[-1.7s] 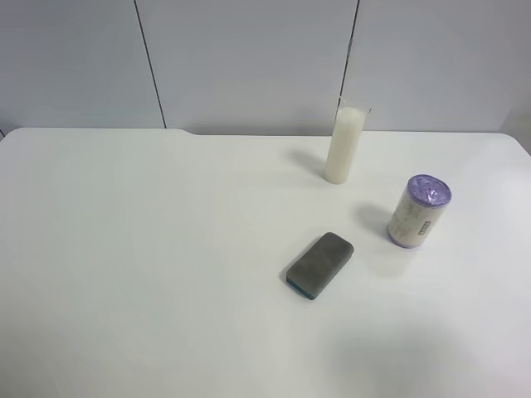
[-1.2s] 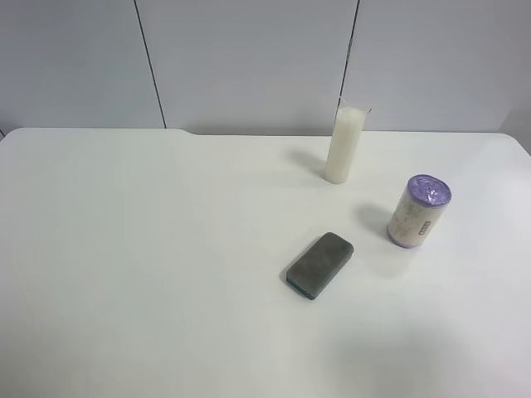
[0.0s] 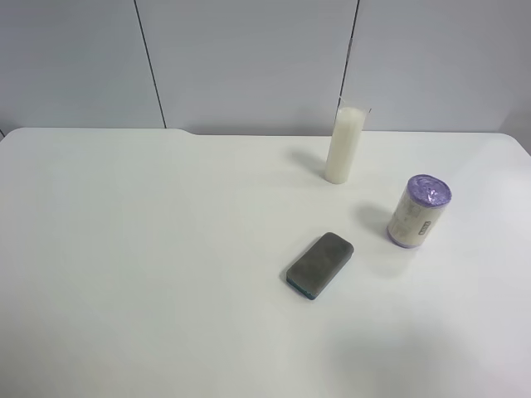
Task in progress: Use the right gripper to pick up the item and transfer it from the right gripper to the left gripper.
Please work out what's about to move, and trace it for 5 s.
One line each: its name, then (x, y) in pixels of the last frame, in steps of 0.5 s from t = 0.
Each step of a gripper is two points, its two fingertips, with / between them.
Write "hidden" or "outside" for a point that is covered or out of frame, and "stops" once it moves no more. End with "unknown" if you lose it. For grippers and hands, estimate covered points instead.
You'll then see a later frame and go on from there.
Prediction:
purple bag roll with white label: (419, 211) (419, 211) (419, 211) (419, 211) (419, 211) (419, 211) (419, 211) (419, 211) (422, 203) (400, 181) (369, 160)
right gripper: outside outside outside (430, 176)/(505, 164) (413, 193)/(480, 180) (398, 205)/(460, 191) (397, 212)/(452, 198) (402, 217)/(448, 204) (407, 211)/(449, 198) (385, 186)/(429, 175) (354, 163)/(401, 153)

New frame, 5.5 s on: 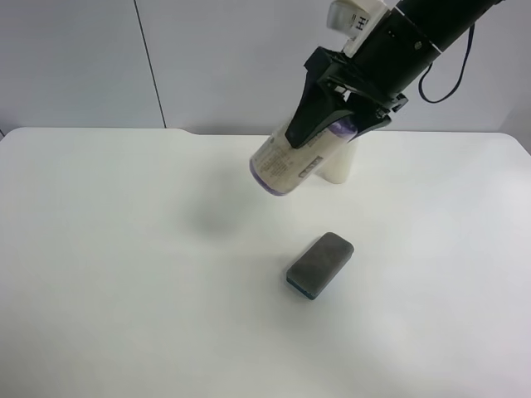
purple bag roll with white label: (303, 151) (254, 155) (206, 160) (169, 167) (154, 170) (154, 172) (157, 176) (158, 178) (159, 177) (160, 174) (164, 172)
right gripper: (294, 148)/(338, 143) (247, 158)/(289, 149) (196, 165)/(239, 155) (156, 173)/(201, 161) (138, 177)/(186, 163) (138, 178)/(186, 164) (139, 180)/(191, 167) (138, 174)/(205, 165) (147, 190)/(224, 175) (166, 226)/(241, 196) (239, 173)/(327, 131)
left gripper: outside outside (16, 272)/(0, 178) (71, 261)/(48, 164) (148, 247)/(117, 147) (171, 231)/(144, 153) (167, 219)/(146, 162) (166, 222)/(146, 164) (166, 224)/(146, 166) (168, 225)/(147, 166) (171, 224)/(151, 166)

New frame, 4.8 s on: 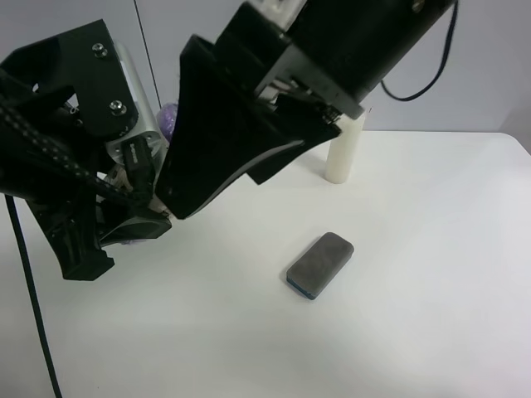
purple bag roll with white label: (163, 172) (164, 172) (164, 172) (164, 173) (164, 173) (164, 173) (162, 176) (155, 176) (104, 176) (84, 186) (99, 207)
right gripper: (178, 218)/(258, 183) (305, 125)/(401, 75) (516, 313)/(505, 198) (522, 351)/(520, 243) (526, 380)/(529, 278) outside outside outside outside outside outside
left gripper: (171, 224)/(151, 166) (171, 224)/(151, 166) (171, 224)/(151, 166) (171, 224)/(151, 166) (171, 225)/(151, 167) (171, 225)/(151, 167) (169, 227)/(149, 169) (163, 221)/(137, 168) (121, 209)/(90, 174) (106, 208)/(72, 187) (119, 225)/(86, 206)

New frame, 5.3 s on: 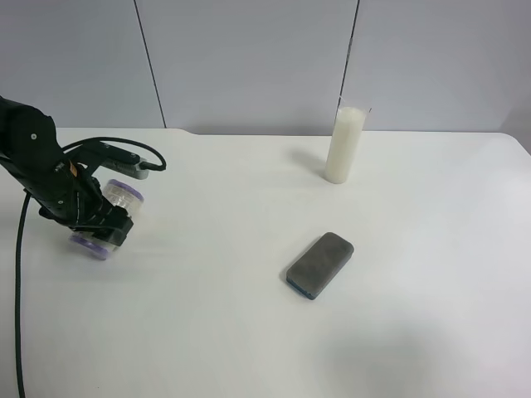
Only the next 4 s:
left gripper: (127, 235)/(95, 216) (127, 224)/(86, 203) outside outside outside outside outside outside outside

